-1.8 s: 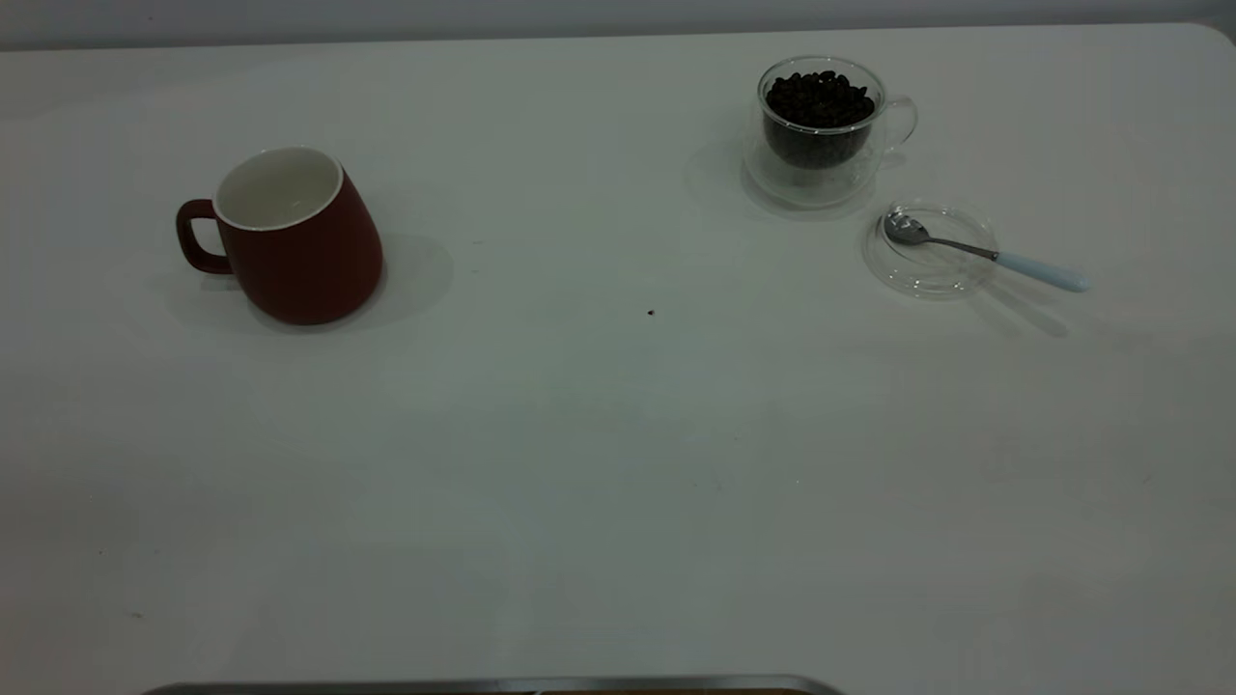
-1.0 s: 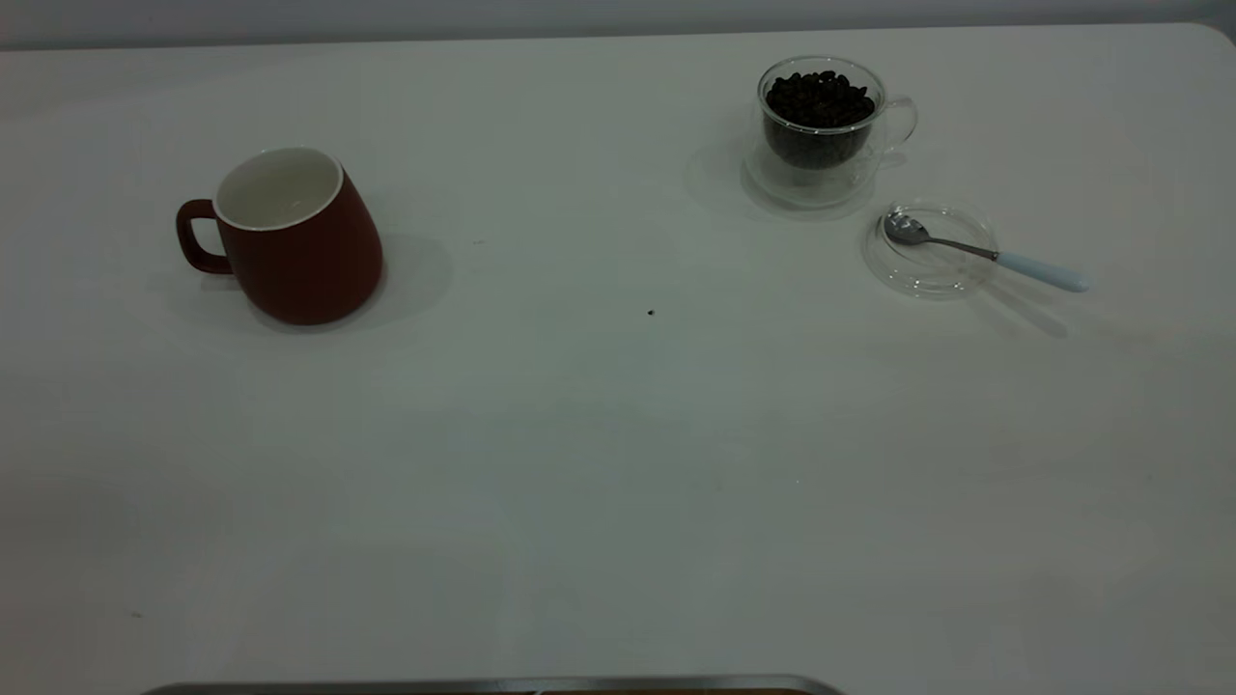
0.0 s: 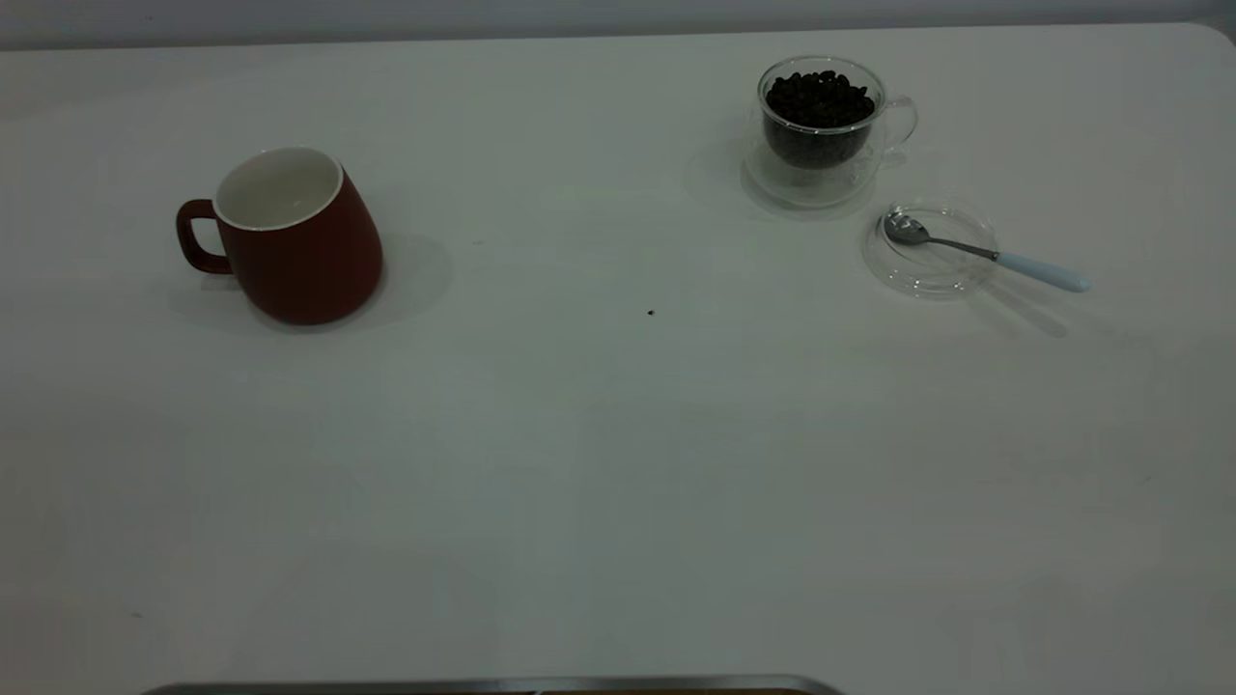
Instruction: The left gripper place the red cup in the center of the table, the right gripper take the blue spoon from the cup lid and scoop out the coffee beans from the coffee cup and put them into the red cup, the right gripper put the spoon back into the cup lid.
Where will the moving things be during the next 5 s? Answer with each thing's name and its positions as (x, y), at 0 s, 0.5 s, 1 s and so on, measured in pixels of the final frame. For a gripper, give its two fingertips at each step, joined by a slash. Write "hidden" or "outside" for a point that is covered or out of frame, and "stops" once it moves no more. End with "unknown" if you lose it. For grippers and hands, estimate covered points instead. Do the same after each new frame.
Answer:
red mug: (292, 236) (292, 236) (292, 236) (292, 235) (295, 233) (299, 230) (321, 209) (409, 158) (511, 185) (519, 199) (521, 202)
left gripper: outside outside outside (210, 83)/(144, 71) (232, 126)/(184, 120) (254, 170)/(223, 168) (290, 183)/(273, 186) (381, 132)/(366, 136) (491, 154)/(478, 158) (498, 172)/(483, 174) (513, 185)/(471, 162)

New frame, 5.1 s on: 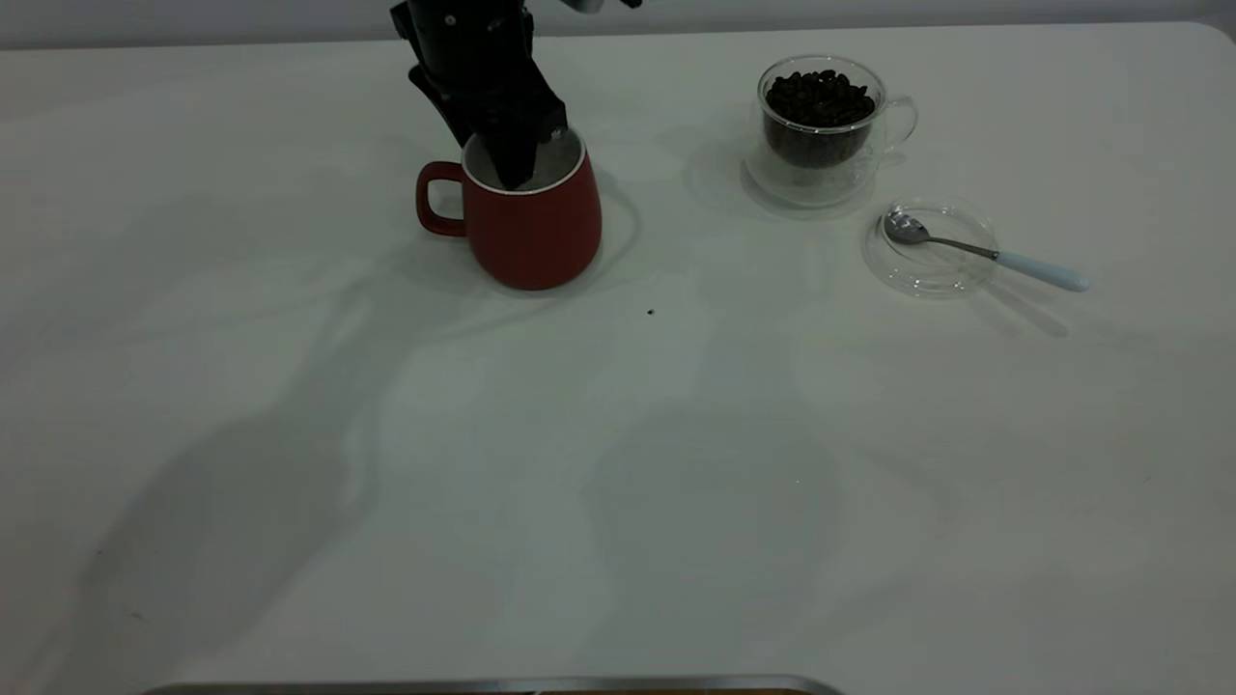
left gripper: (516, 187)/(469, 160) (494, 62)/(444, 29) outside outside outside outside outside outside outside outside outside

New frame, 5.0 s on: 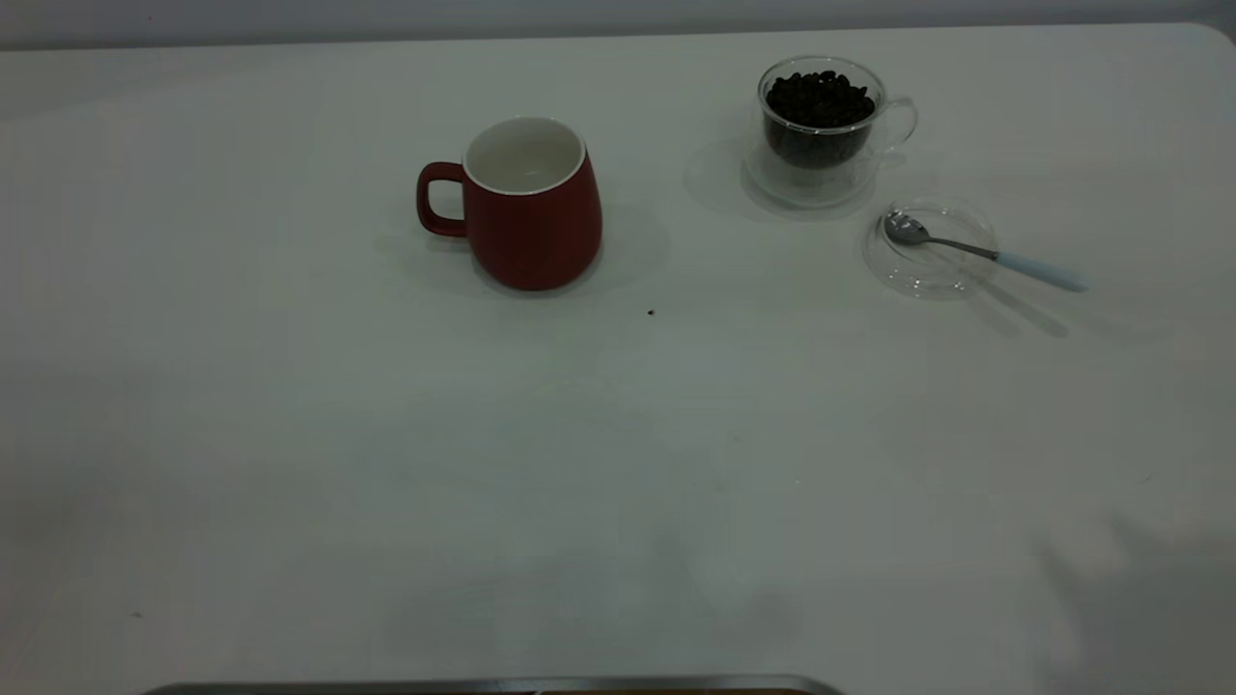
right gripper: outside (1064, 124)/(1139, 145) (1100, 192)/(1177, 226) (1092, 229)/(1156, 282) (1062, 255)/(1113, 313) (1024, 254)/(1064, 312) (1015, 250)/(1052, 306) (1010, 251)/(1043, 304) (1006, 255)/(1036, 305) (1008, 266)/(1031, 306) (1009, 277)/(1026, 307)

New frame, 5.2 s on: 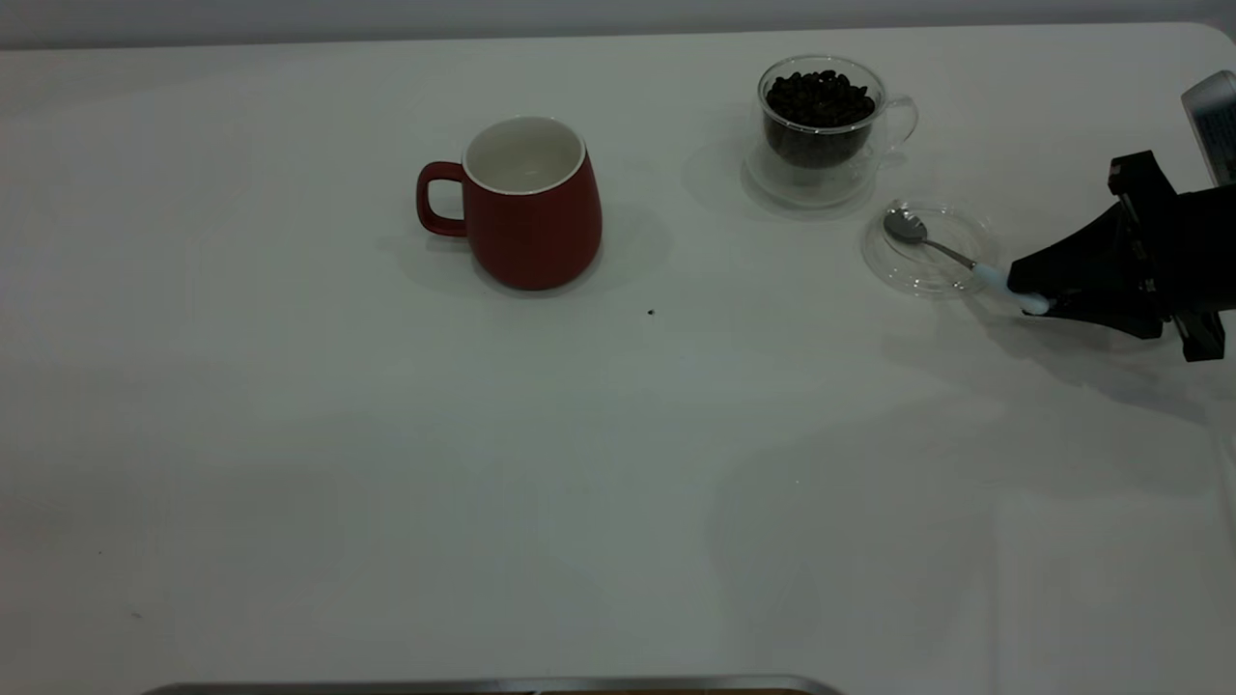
blue-handled spoon: (966, 261) (967, 262) (968, 263) (970, 265) (970, 266) (969, 266) (968, 266) (966, 263) (967, 216) (959, 123) (943, 44)
right gripper: (1010, 282)/(1024, 307) (998, 281)/(1016, 315) (985, 279)/(1008, 322) (975, 279)/(1002, 329) (974, 282)/(1002, 334) (968, 292)/(996, 342) (971, 297)/(993, 332) (974, 297)/(984, 319) (993, 251)/(1005, 274) (993, 145)/(1012, 167) (981, 52)/(1009, 73)

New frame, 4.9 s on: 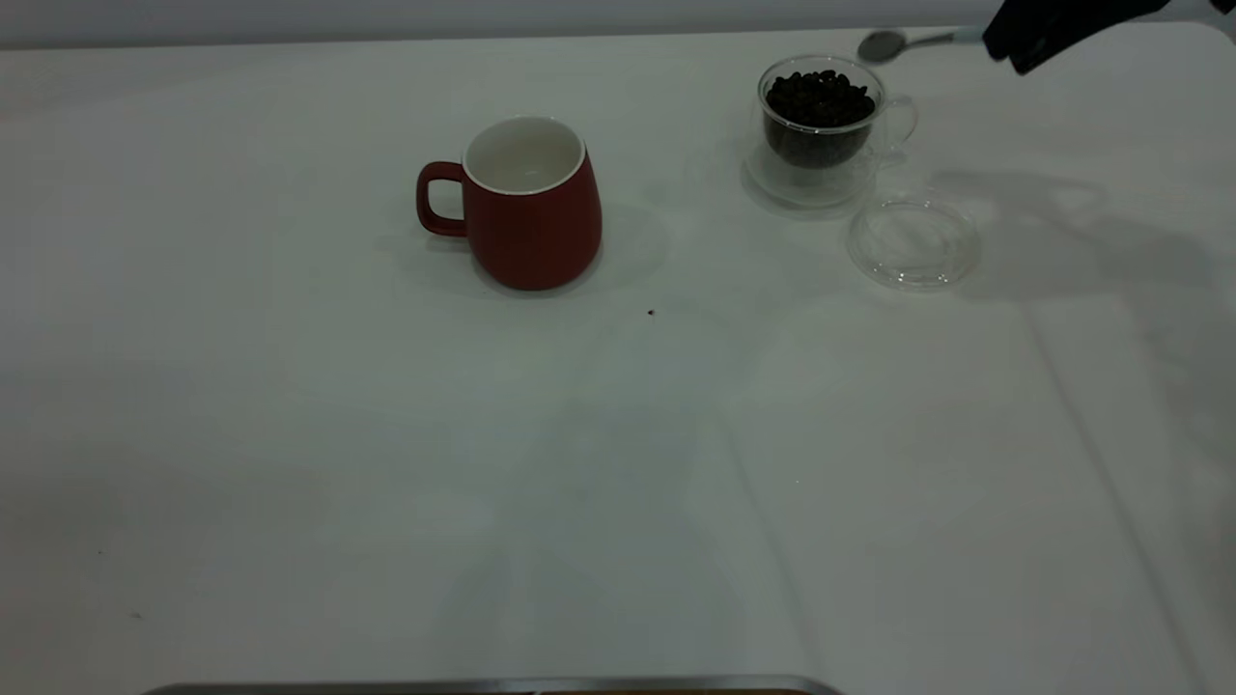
blue-handled spoon: (950, 37) (908, 83) (920, 85) (906, 92) (891, 98) (888, 100) (892, 99) (897, 97) (902, 95) (896, 91) (889, 87)
right gripper: (989, 46)/(1016, 68) (945, 79)/(978, 100) (953, 84)/(984, 103) (938, 93)/(967, 112) (922, 101)/(950, 121) (919, 107)/(946, 128) (923, 107)/(949, 129) (928, 106)/(952, 129) (932, 104)/(956, 129) (926, 100)/(948, 126) (918, 95)/(939, 122)

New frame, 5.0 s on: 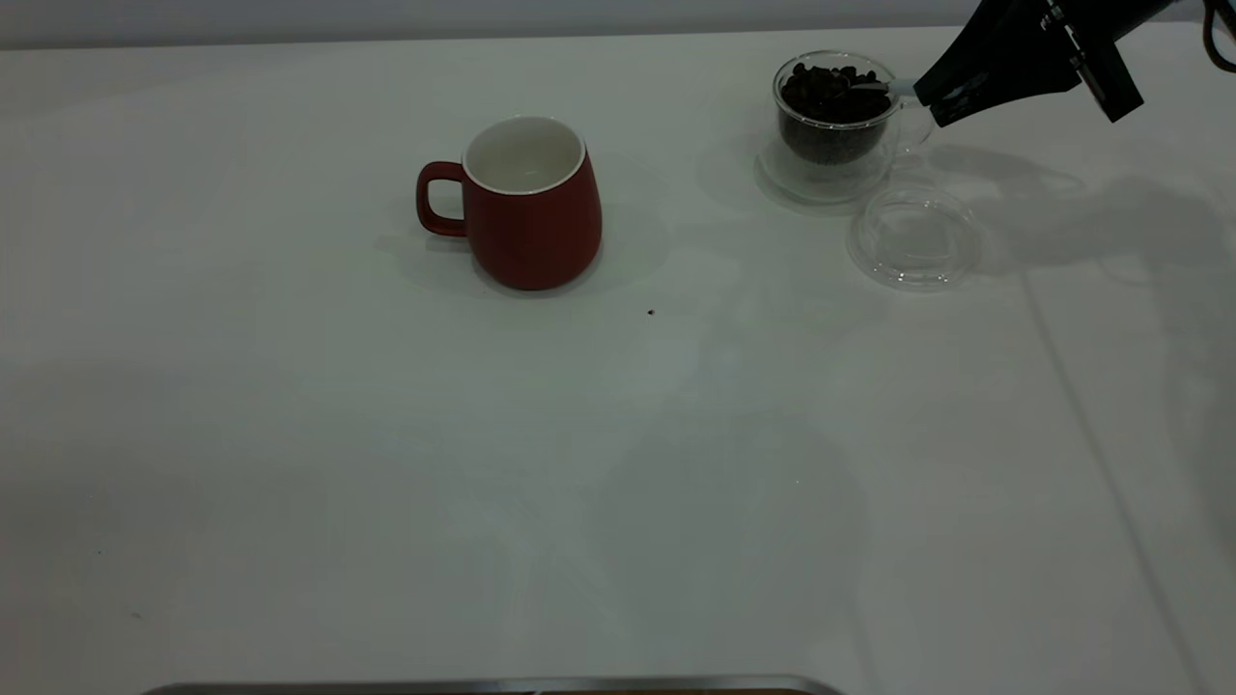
blue-handled spoon: (888, 87) (910, 61) (918, 42) (917, 27) (915, 17) hidden hidden hidden (705, 40) (622, 71) (588, 117)
right gripper: (917, 95)/(939, 122) (939, 69)/(959, 96) (947, 50)/(966, 77) (944, 35)/(963, 63) (945, 17)/(964, 42) (952, 0)/(968, 13) outside (818, 11)/(838, 29) (743, 49)/(770, 81) (665, 83)/(695, 117) (628, 133)/(659, 165)

